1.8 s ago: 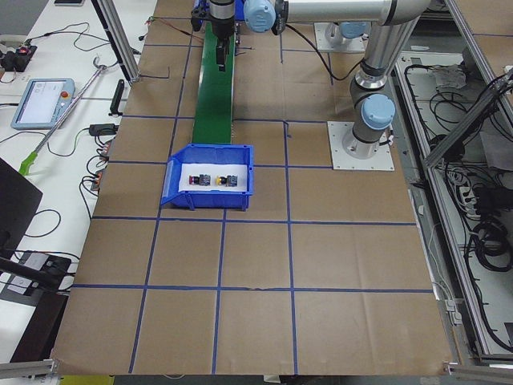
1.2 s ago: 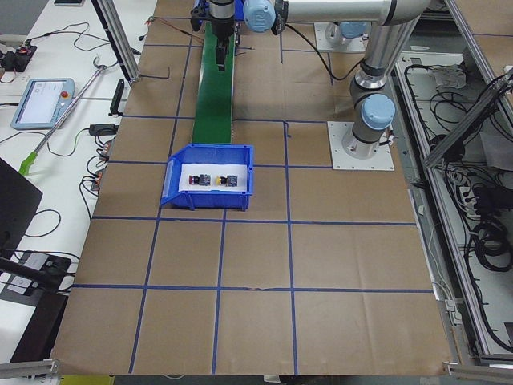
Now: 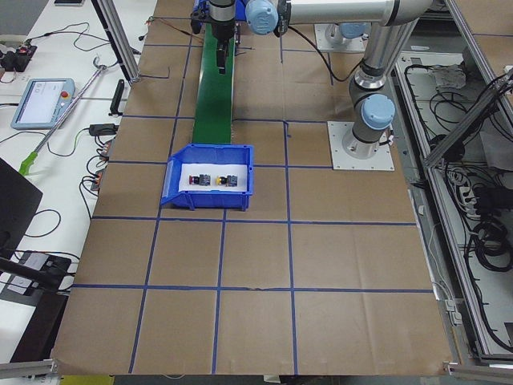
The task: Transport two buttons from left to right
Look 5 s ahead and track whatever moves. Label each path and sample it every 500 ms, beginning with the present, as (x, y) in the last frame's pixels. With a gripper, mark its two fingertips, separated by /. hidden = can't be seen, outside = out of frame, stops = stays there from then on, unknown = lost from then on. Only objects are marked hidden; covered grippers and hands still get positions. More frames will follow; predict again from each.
yellow push button: (227, 180) (227, 180) (227, 180) (227, 180) (227, 180) (227, 180) (227, 180) (227, 180) (227, 180) (223, 175) (219, 169)
robot's left gripper: (223, 74)/(225, 58) (219, 93)/(221, 75) (223, 137)/(223, 115) (227, 158)/(228, 136) (223, 169)/(224, 147) (221, 178)/(223, 157) (224, 185)/(226, 165) (226, 188)/(228, 168) (227, 189)/(229, 170) (226, 186)/(227, 177) (219, 181)/(220, 172)

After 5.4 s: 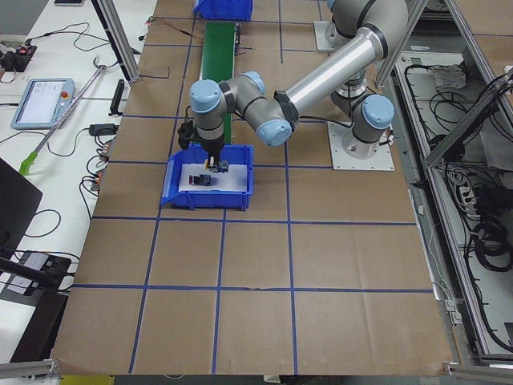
yellow push button: (216, 165) (207, 139) (207, 119) (209, 107) (209, 108) (210, 109) (210, 109) (210, 105) (211, 102) hidden hidden
robot's left gripper: (216, 171)/(217, 162) (206, 147)/(208, 138) (204, 118)/(205, 110) (209, 112)/(209, 105) (209, 117)/(209, 110) (206, 117)/(207, 104) (201, 102)/(202, 86) (196, 103)/(198, 86) (192, 130)/(194, 111) (188, 156)/(191, 136) (188, 176)/(192, 155)

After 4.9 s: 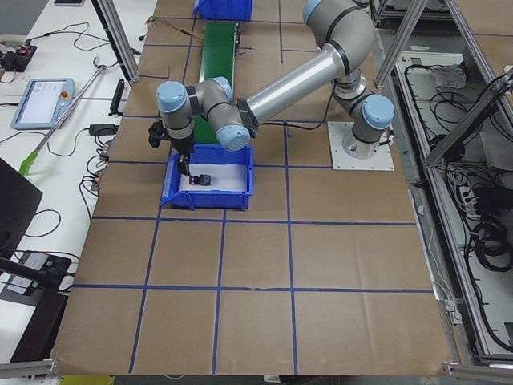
yellow push button: hidden hidden hidden (212, 87) (212, 84) hidden hidden (212, 75) hidden hidden hidden
red push button: (200, 180) (200, 180) (200, 180) (199, 179) (197, 176) (196, 165) (196, 149) (198, 135) (202, 123) (206, 112) (209, 119)
robot's left gripper: (188, 174)/(191, 153) (190, 183)/(193, 163) (196, 187)/(199, 168) (200, 187)/(202, 169) (198, 183)/(199, 174) (194, 170)/(196, 161) (197, 156)/(199, 147) (197, 141)/(199, 133) (198, 113)/(201, 105) (205, 111)/(207, 103) (208, 123)/(210, 116)

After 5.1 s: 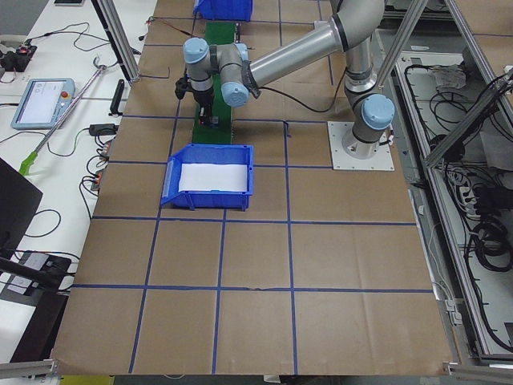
yellow push button: hidden hidden hidden hidden (214, 56) (214, 55) (214, 52) (215, 49) (215, 47) (215, 44) (216, 41)
red push button: (209, 120) (209, 121) (208, 123) (209, 120) (209, 116) (210, 113) (210, 109) (211, 105) (211, 102) (211, 98) (212, 95)
robot's left gripper: (208, 124)/(210, 117) (209, 127)/(211, 120) (204, 126)/(208, 113) (199, 111)/(203, 94) (207, 82)/(211, 66) (227, 79)/(231, 63) (229, 78)/(233, 62) stops
robot's right gripper: outside outside outside outside (242, 6)/outside (236, 10)/(238, 0) (230, 13)/(232, 4) (225, 16)/(228, 7) (225, 18)/(227, 9) (222, 25)/(225, 16) (219, 32)/(221, 23)

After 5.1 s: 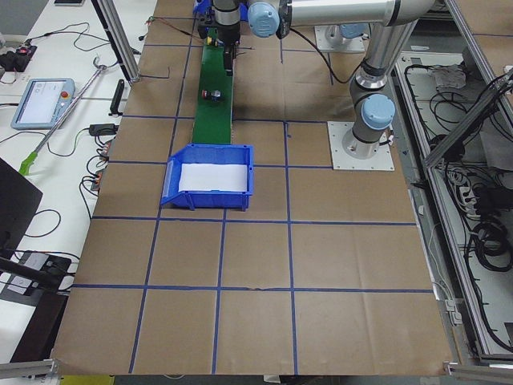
red push button: (212, 95) (212, 92) (212, 88) (212, 85) (212, 82) (212, 79) (212, 76) (213, 73) (214, 70) (214, 67) (214, 64)
robot's right gripper: (218, 33)/(220, 23) (216, 37)/(218, 28) (217, 42)/(219, 32) (219, 38)/(220, 34) (214, 4)/outside outside outside outside (238, 5)/(238, 1) (238, 7)/(238, 3) (238, 6)/outside

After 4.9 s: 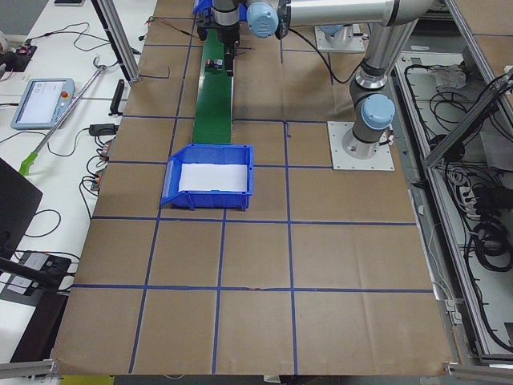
red push button: (214, 64) (214, 61) (215, 58) (215, 54) (215, 51) (215, 48) (216, 45) (216, 42) (216, 40) (217, 37) (217, 35)
robot's right gripper: (238, 6)/outside (236, 1)/outside outside outside (224, 5)/outside (224, 18)/(226, 8) (221, 24)/(222, 14) (220, 30)/(221, 20) (220, 34)/(221, 24) (219, 38)/(220, 29) (219, 40)/(221, 33)

